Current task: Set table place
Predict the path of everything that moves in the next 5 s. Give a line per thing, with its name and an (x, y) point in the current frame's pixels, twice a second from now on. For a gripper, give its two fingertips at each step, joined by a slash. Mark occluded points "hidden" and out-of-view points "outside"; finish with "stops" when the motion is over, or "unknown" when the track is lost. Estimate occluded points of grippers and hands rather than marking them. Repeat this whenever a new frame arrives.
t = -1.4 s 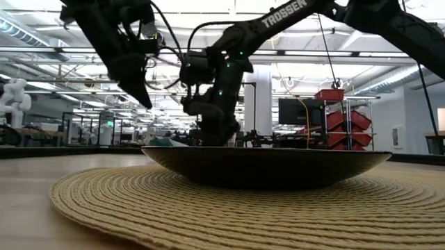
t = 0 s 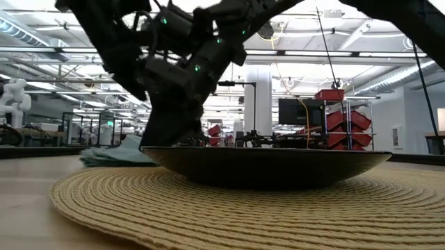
teal cloth napkin: (126, 153) (122, 154) (119, 155) (115, 156) (81, 159) (67, 160) (60, 161) (52, 162) stops
robot's left gripper: (142, 100)/(144, 101) (146, 114)/(147, 113) (148, 146)/(146, 146) (132, 173)/(126, 177) (96, 174)/(85, 180) (53, 182)/(33, 189) outside (16, 165)/outside (80, 115)/(62, 118) (116, 106)/(106, 111) (128, 108)/(120, 113)
robot's right gripper: (143, 151)/(150, 156) (146, 62)/(153, 68) (174, 25)/(180, 31) (191, 15)/(195, 22) outside outside outside/(265, 2) (271, 3)/(272, 6) (316, 13)/(317, 17) outside outside

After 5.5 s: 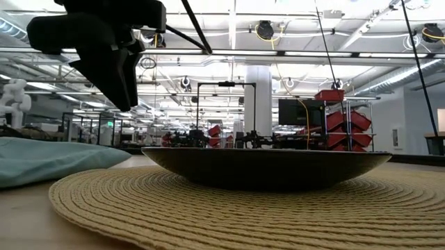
orange textured cup: hidden hidden hidden hidden hidden hidden hidden hidden (383, 76) (336, 94) (289, 111)
robot's left gripper: (133, 108)/(125, 112) (136, 108)/(128, 111) (139, 108)/(131, 110) (140, 108)/(133, 110) (143, 108)/(136, 109) (143, 108)/(136, 109) (141, 108)/(133, 109) (145, 108)/(136, 109) (150, 106)/(141, 107) (160, 101)/(151, 102) (160, 101)/(151, 102)
robot's right gripper: outside outside outside outside outside outside outside outside (378, 67)/(378, 67) (314, 84)/(314, 84) (264, 105)/(264, 105)

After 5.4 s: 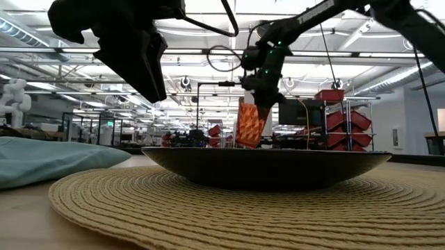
orange textured cup: (251, 125) (250, 127) (250, 132) (249, 136) stops
robot's left gripper: (162, 101)/(154, 102) (163, 101)/(156, 102) (167, 99)/(160, 101) (169, 99)/(162, 100) (169, 99)/(163, 100) (166, 104)/(159, 106) (157, 123)/(152, 129) (176, 116)/(172, 121) (178, 114)/(174, 120) (174, 112)/(167, 118) (170, 112)/(162, 118)
robot's right gripper: (258, 119)/(258, 119) (258, 122)/(258, 122) (258, 127)/(258, 127) (255, 131)/(256, 132) (252, 128)/(256, 130) (274, 95)/(279, 97) (334, 83)/(342, 86) (426, 107)/(441, 110) outside outside outside

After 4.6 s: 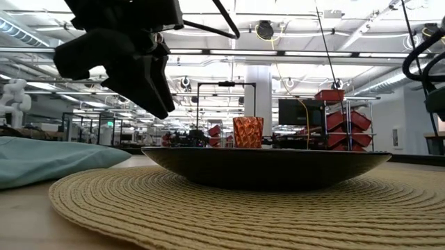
silver fork: hidden (439, 158) (426, 160) (412, 128) (350, 92) (227, 67) (100, 75) (12, 91) (28, 117) (50, 136) (50, 138)
dark shallow plate: (266, 167) (266, 167) (266, 167) (266, 167) (266, 167) (266, 167) (266, 167) (266, 167) (264, 166) (258, 164) (252, 161)
round woven placemat: (259, 204) (259, 204) (259, 204) (259, 204) (259, 204) (259, 204) (259, 204) (259, 204) (256, 204) (251, 205) (247, 206)
robot's left gripper: (172, 113)/(164, 119) (170, 112)/(162, 118) (167, 111)/(158, 118) (160, 111)/(152, 121) (145, 58)/(143, 62) (124, 35)/(122, 37) (116, 16)/(114, 15) (107, 3)/(107, 1) outside outside outside
robot's right gripper: outside outside outside outside (348, 89)/(348, 89) (225, 70)/(225, 70) (103, 71)/(103, 71) (42, 87)/(42, 87) (32, 114)/(32, 114) outside outside

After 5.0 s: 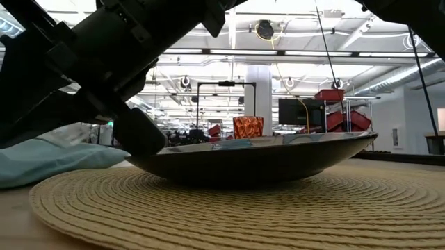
silver fork: (50, 138) (51, 158) stops
dark shallow plate: (252, 161) (245, 167) stops
round woven placemat: (247, 206) (236, 207) stops
robot's left gripper: outside outside (97, 7)/(97, 3) (111, 38)/(113, 39) (149, 78)/(152, 80) (162, 91)/(165, 92) (169, 87)/(173, 86) (168, 88)/(172, 87) (173, 100)/(176, 100) (202, 114)/(204, 114) (204, 132)/(205, 133)
robot's right gripper: outside outside (75, 67)/(91, 77) (216, 89)/(226, 88) (238, 93)/(245, 89) (194, 99)/(203, 97) outside (281, 48)/(285, 48) (323, 51)/(325, 56) (341, 38)/(339, 46) (353, 43)/(350, 52)

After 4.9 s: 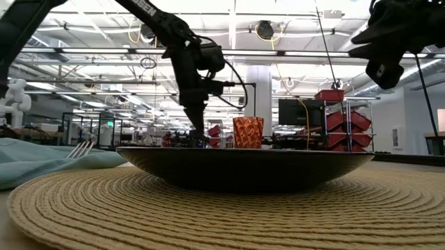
orange textured cup: (248, 136) (251, 136) (253, 135) (255, 136) (258, 137) (258, 137) (258, 137) (258, 137) (265, 137) (274, 137) (279, 137)
robot's left gripper: (200, 132)/(201, 133) (211, 131)/(210, 132) (218, 147)/(219, 148) (218, 147)/(218, 147) (215, 146)/(215, 147) (224, 136)/(225, 138) (200, 138)/(204, 138) (192, 144)/(196, 143) (196, 152)/(199, 151) (203, 152)/(205, 152) (209, 149)/(209, 152)
robot's right gripper: (349, 45)/(346, 55) (357, 50)/(353, 59) (357, 50)/(353, 59) (357, 49)/(352, 57) (357, 49)/(352, 58) (357, 50)/(352, 58) (356, 55)/(352, 63) (356, 56)/(351, 64) (355, 55)/(351, 63) (354, 53)/(350, 61) (353, 49)/(349, 57)

